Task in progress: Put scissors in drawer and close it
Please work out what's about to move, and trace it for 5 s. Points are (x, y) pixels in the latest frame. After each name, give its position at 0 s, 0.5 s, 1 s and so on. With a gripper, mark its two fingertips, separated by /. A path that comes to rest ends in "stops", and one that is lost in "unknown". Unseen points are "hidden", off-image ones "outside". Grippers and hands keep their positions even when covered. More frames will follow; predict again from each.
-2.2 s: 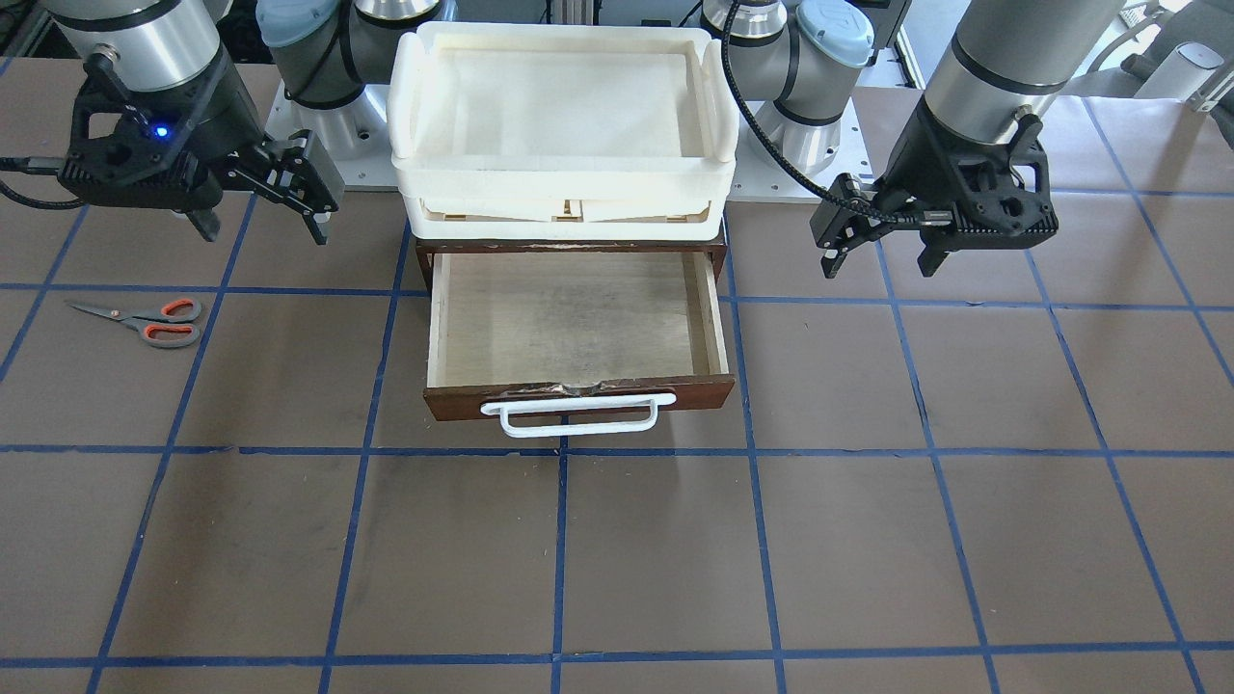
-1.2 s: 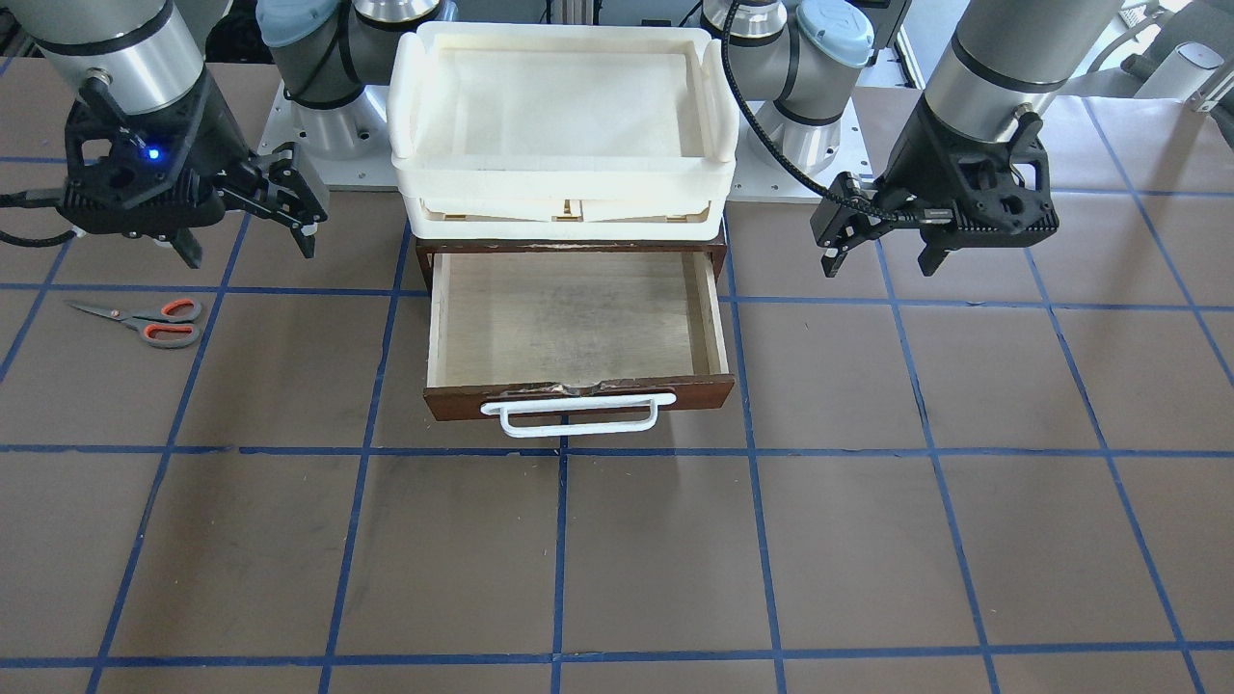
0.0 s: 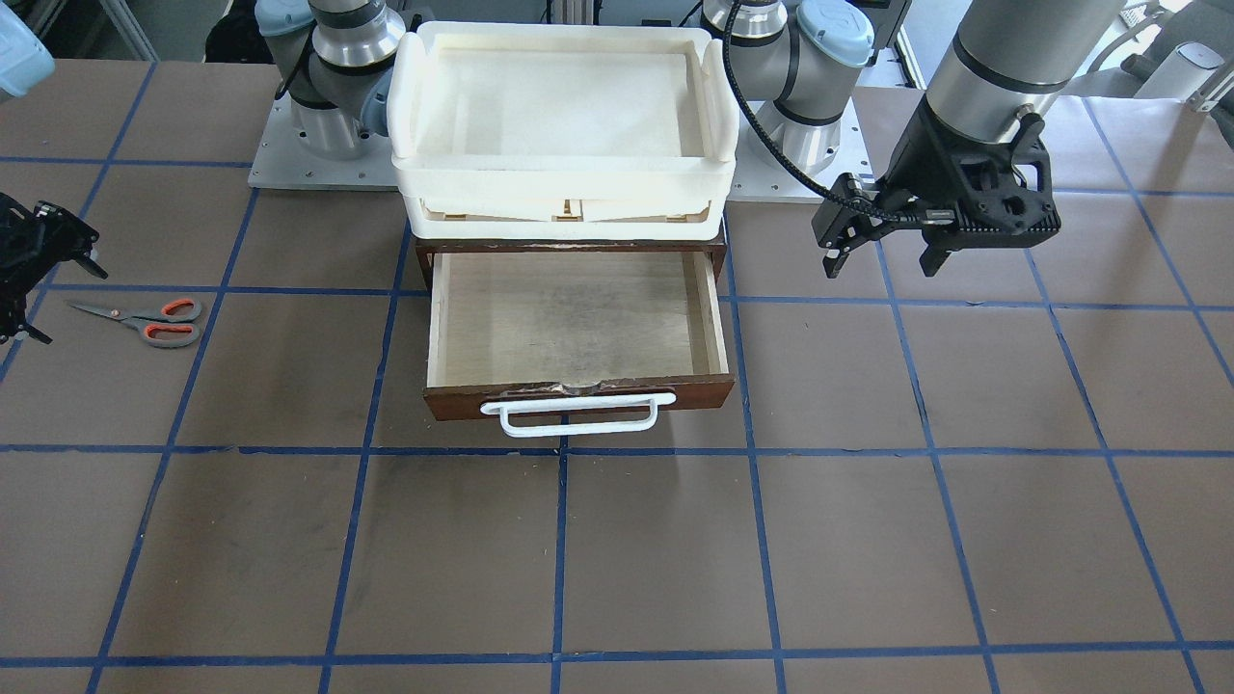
scissors with orange-grey handles: (146, 320) (146, 320) (146, 320) (146, 320) (146, 320) (146, 320) (145, 316) (130, 320) (110, 329) (89, 337) (257, 323)
robot's right gripper: (103, 282)/(50, 341) (125, 289)/(92, 344) (142, 300)/(118, 354) (147, 300)/(127, 352) (150, 299)/(134, 346) (143, 307)/(133, 337) (138, 313)/(131, 332) (107, 316)/(100, 334) (45, 326)/(37, 346) (64, 338)/(56, 362) (242, 322)/(237, 348)

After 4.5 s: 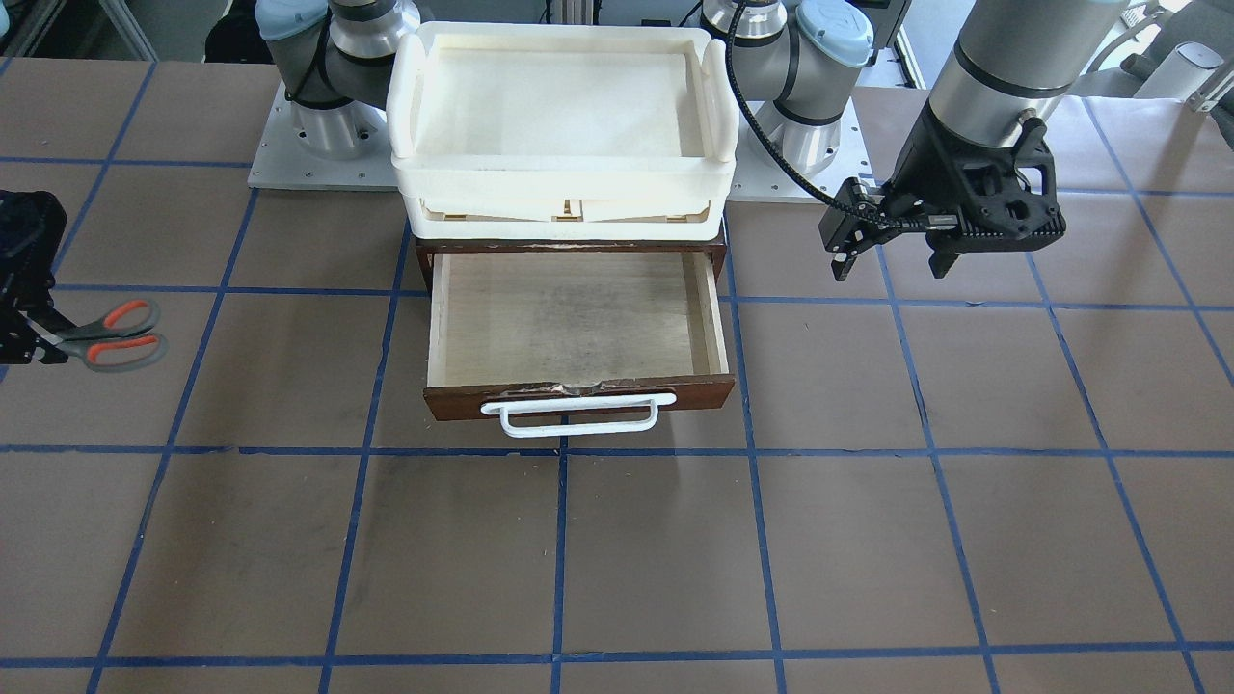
scissors with orange-grey handles: (89, 337) (260, 323) (432, 308) (563, 301) (587, 316) (601, 329) (600, 337) stops
robot's left gripper: (930, 271)/(840, 275) (932, 269)/(842, 273) (929, 269)/(840, 273) (927, 270)/(838, 273) (926, 270)/(838, 274) (926, 273)/(837, 277) (930, 277)/(841, 281) (932, 287)/(844, 292) (933, 315)/(843, 321) (869, 373)/(776, 381) (784, 437)/(694, 445)
robot's right gripper: (66, 338)/(58, 362) (246, 322)/(241, 347) (451, 291)/(450, 314) (556, 300)/(558, 322) (583, 318)/(585, 340) (586, 321)/(588, 342) (584, 301)/(590, 356) (539, 301)/(532, 367) (414, 285)/(357, 351) (373, 256)/(272, 292) (373, 235)/(267, 244)

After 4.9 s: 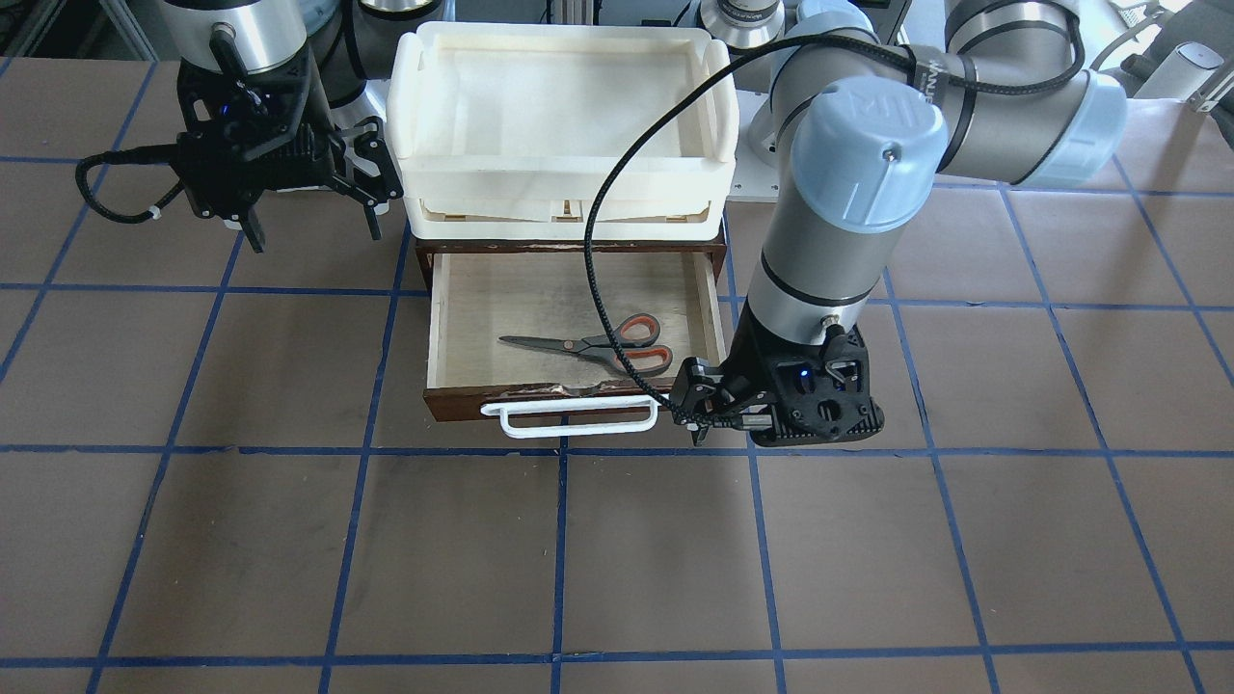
scissors with orange-grey handles: (600, 347) (600, 347) (600, 347) (600, 347) (600, 347) (600, 346) (599, 342) (599, 330) (598, 317) (598, 305) (598, 291)
wooden drawer with white handle: (577, 335) (577, 335) (577, 335) (577, 335) (577, 335) (577, 334) (576, 331) (576, 321) (575, 310) (575, 299) (575, 287)
robot's left gripper: (795, 427)/(704, 435) (719, 473)/(635, 489) (672, 480)/(595, 503) (676, 460)/(602, 484) (678, 447)/(604, 471) (679, 433)/(606, 456) (680, 416)/(608, 439) (681, 403)/(608, 425) (684, 383)/(611, 406) (683, 365)/(610, 387) (681, 349)/(609, 371)
robot's right gripper: (373, 240)/(267, 253) (376, 223)/(275, 224) stops

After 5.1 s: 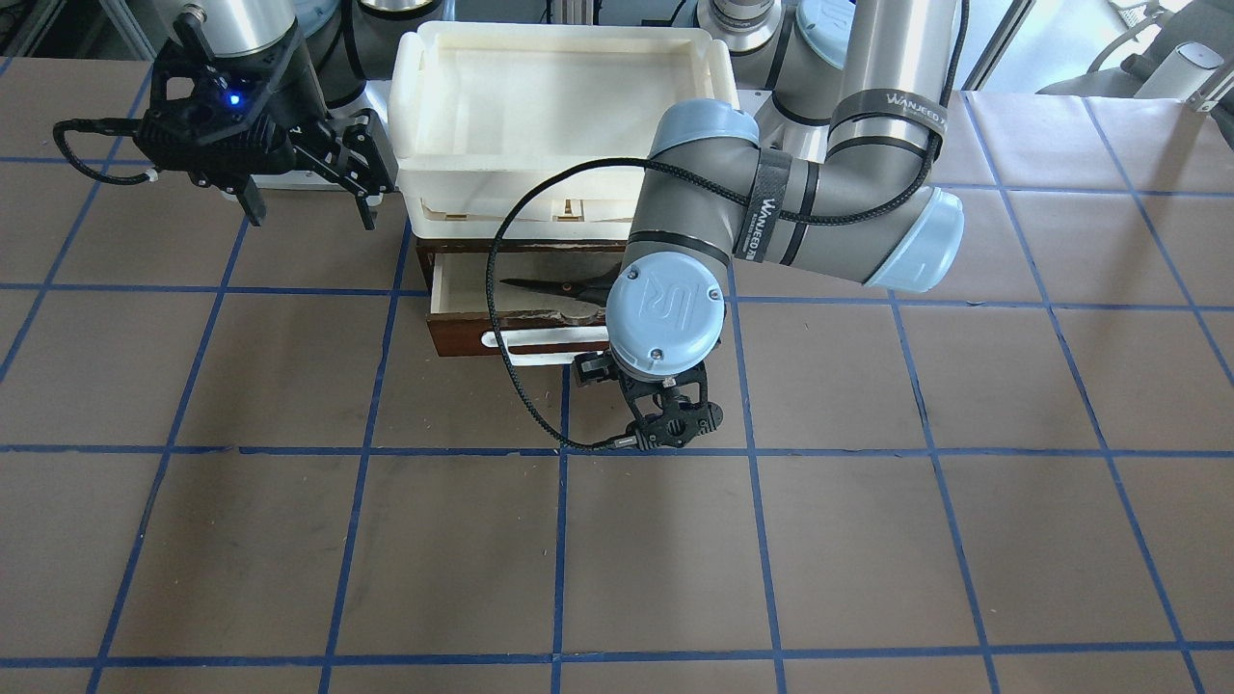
wooden drawer with white handle: (575, 285) (574, 277) (573, 268) (572, 261) (571, 255) stops
robot's left gripper: (681, 348)/(609, 369) (678, 332)/(605, 353) (674, 319)/(603, 338) (672, 308)/(602, 326) (672, 296)/(602, 314) (668, 290)/(598, 306) (668, 283)/(598, 300) (671, 288)/(600, 305) (684, 325)/(607, 342) (781, 396)/(691, 398) (904, 376)/(804, 375)

